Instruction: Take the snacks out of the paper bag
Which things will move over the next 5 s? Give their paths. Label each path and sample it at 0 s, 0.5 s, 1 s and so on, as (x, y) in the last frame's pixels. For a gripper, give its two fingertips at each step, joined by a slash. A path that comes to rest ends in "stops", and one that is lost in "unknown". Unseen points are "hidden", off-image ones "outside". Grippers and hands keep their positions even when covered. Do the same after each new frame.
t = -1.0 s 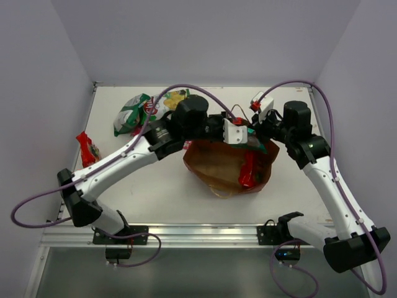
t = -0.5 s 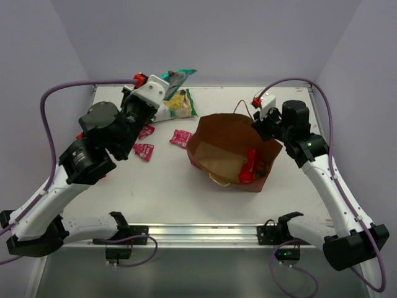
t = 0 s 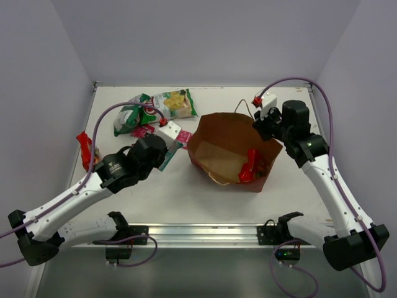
red-brown paper bag: (233, 153) (227, 160) (225, 160) (225, 160) (226, 157) (237, 150) (242, 142) (243, 138) (245, 132) (249, 105) (261, 108)
teal candy packet: (169, 155) (172, 176) (175, 180) stops
red fruit candy packet: (251, 166) (247, 171) (245, 170) (245, 170) (244, 166) (238, 145) (182, 131) (141, 147) (124, 173) (119, 173) (117, 170)
robot's left gripper: (155, 145)/(156, 146) (167, 124)/(187, 143) (232, 146)/(236, 173) (231, 149)/(248, 163) (244, 161)/(249, 164) (233, 141)/(233, 141) (160, 111)/(160, 111) (129, 143)/(129, 143) (116, 158)/(120, 157) (103, 154)/(127, 150) (91, 117)/(118, 110)
robot's right gripper: (254, 124)/(254, 124) (252, 125)/(252, 125) (250, 125)/(250, 125) (249, 125)/(249, 125) (250, 125)/(250, 125) (256, 123)/(256, 123) (262, 121)/(262, 121) (265, 120)/(265, 120) (280, 111)/(280, 111) (281, 89)/(281, 89) (279, 98)/(288, 102)

